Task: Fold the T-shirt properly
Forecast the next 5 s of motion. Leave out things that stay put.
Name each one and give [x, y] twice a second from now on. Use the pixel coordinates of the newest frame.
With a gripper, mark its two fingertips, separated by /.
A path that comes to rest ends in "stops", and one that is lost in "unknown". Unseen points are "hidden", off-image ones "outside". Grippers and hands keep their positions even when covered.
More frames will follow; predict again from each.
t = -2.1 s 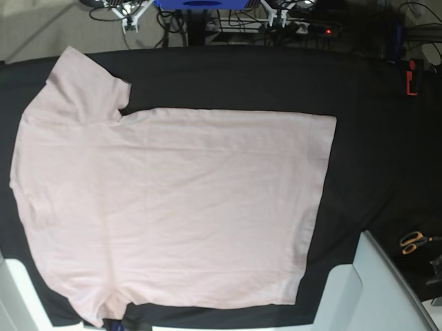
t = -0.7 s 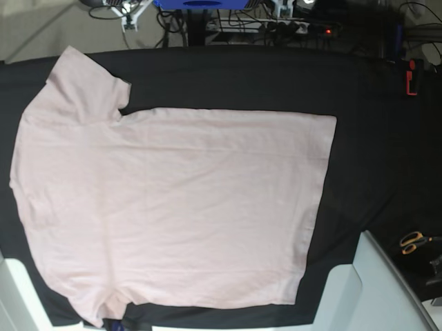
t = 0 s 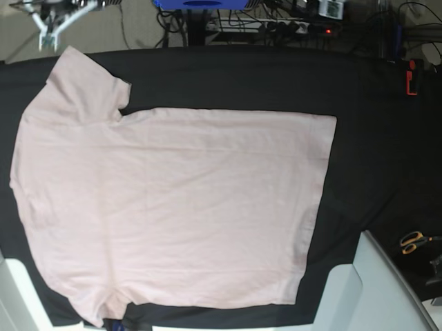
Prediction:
pale pink T-shirt: [162, 197] [162, 197] [162, 197] [162, 197] [162, 197] [162, 197] [162, 197] [162, 197] [162, 197] [163, 201] [164, 211]
robot's left gripper: [313, 14]/[313, 14] [370, 84]/[353, 82] [399, 91]/[393, 90] [402, 94]/[396, 94] [397, 94]/[392, 95] [378, 99]/[365, 105] [345, 116]/[333, 124] [324, 127]/[312, 134] [317, 132]/[317, 132] [317, 130]/[317, 130] [307, 162]/[307, 163]
robot's right gripper: [66, 28]/[65, 28] [71, 98]/[47, 98] [40, 85]/[24, 76] [66, 80]/[49, 72] [76, 74]/[71, 73] [73, 72]/[72, 72] [69, 72]/[68, 72] [69, 72]/[69, 71] [70, 71]/[69, 71] [51, 118]/[50, 118] [41, 153]/[40, 152]

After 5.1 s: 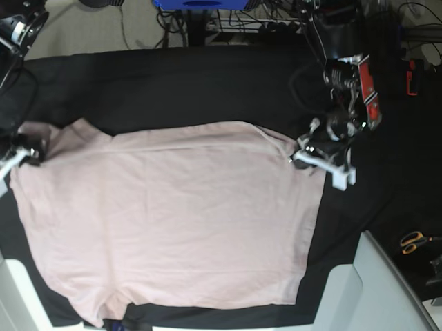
pale pink T-shirt: [164, 213] [163, 220] [163, 227] [163, 233] [162, 235] [160, 239] stops
robot's left gripper: [299, 166]/[298, 167] [293, 192]/[292, 193] [293, 201]/[292, 202] [295, 209]/[295, 209] [297, 212]/[296, 212] [306, 215]/[305, 216] [302, 220]/[301, 221] [344, 197]/[320, 206] [337, 143]/[314, 151] [340, 137]/[319, 147] [320, 175]/[303, 190]
robot's right gripper: [40, 162]/[39, 162] [59, 192]/[59, 192] [54, 217]/[53, 217] [52, 218]/[51, 218] [45, 224]/[45, 224] [37, 227]/[37, 227] [45, 226]/[40, 222] outside [17, 170]/[20, 153] [25, 178]/[25, 174] [24, 169]/[24, 169]

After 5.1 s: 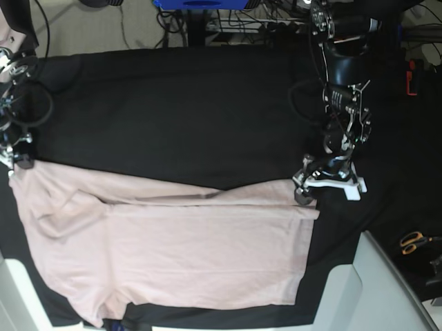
pale pink T-shirt: [159, 240] [159, 240] [158, 231] [158, 215] [159, 198] [166, 170] [170, 155] [168, 150] stops
robot's left gripper: [317, 180]/[300, 195] [305, 188]/[301, 192] [307, 179]/[306, 179] [313, 156]/[312, 157] [322, 141]/[321, 142] [336, 107]/[335, 108] [339, 90]/[338, 90] [340, 88]/[339, 88] [339, 88]/[338, 88] [340, 85]/[338, 86] [409, 63]/[390, 78]
robot's right gripper: [24, 169]/[24, 168] [24, 167]/[24, 167] [11, 176]/[11, 175] [4, 161]/[4, 160] [8, 145]/[8, 145] [11, 119]/[11, 119] [17, 100]/[17, 100] [15, 87]/[15, 86] [18, 85]/[17, 85] [18, 85]/[18, 85] [1, 85]/outside

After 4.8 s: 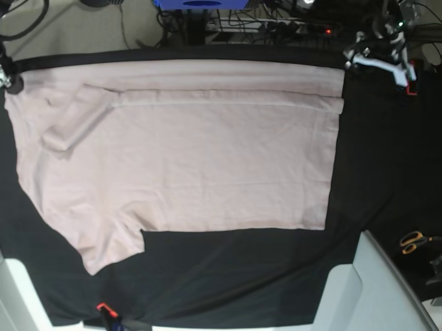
robot's left gripper: [379, 62]/[358, 75] [426, 131]/[402, 143] [398, 188]/[371, 196] [408, 169]/[380, 174] [406, 167]/[378, 172] [401, 167]/[373, 172] [401, 168]/[373, 173] [401, 168]/[373, 173] [400, 165]/[372, 170] [398, 164]/[370, 170] [397, 176]/[370, 183]
robot's right gripper: [15, 91]/[7, 73] outside [31, 217]/[10, 208] [32, 201]/[8, 196] [28, 197]/[26, 196] [29, 199]/[28, 198] [28, 196]/[28, 196] [36, 179]/[30, 177] [46, 216]/[26, 211] [63, 197]/[43, 195] [52, 208]/[51, 207]

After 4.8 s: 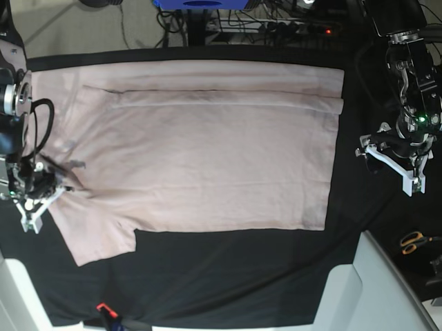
robot's left gripper: [398, 165]/[370, 170] [377, 197]/[352, 205] [354, 200]/[330, 210] [326, 208]/[304, 216] [318, 207]/[318, 207] [317, 199]/[317, 199] [329, 180]/[328, 181] [337, 174]/[324, 176] [352, 189]/[335, 197] [335, 197]/[318, 204] [320, 199]/[317, 200]
robot's right gripper: [54, 197]/[53, 197] [51, 209]/[50, 209] [47, 217]/[46, 217] [49, 212]/[48, 212] [49, 212]/[48, 212] [49, 212]/[48, 212] [49, 212]/[48, 212] [50, 210]/[49, 210] stops

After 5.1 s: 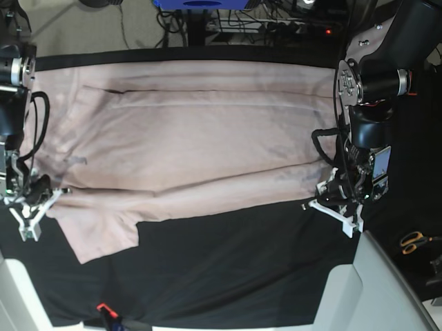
pale pink T-shirt: [167, 143] [168, 143] [168, 143] [167, 139] [164, 131] [164, 131] [164, 131] [163, 131] [163, 133] [165, 138] [166, 136]
robot's left gripper: [321, 199]/[320, 199] [329, 199]/[328, 199] [336, 217]/[335, 217] [336, 203]/[335, 203] [333, 167]/[332, 167] [333, 160]/[332, 160] [333, 161]/[332, 161] [333, 161]/[332, 161] [334, 169]/[333, 170] [343, 197]/[342, 197] [340, 188]/[339, 188]
robot's right gripper: [50, 208]/[49, 208] [53, 208]/[52, 208] [51, 222]/[51, 222] [45, 200]/[45, 200] [51, 186]/[33, 183] [67, 212]/[44, 208] [71, 211]/[49, 203] [66, 211]/[63, 211] [59, 234]/[58, 234] [73, 245]/[72, 245] [86, 252]/[85, 252]

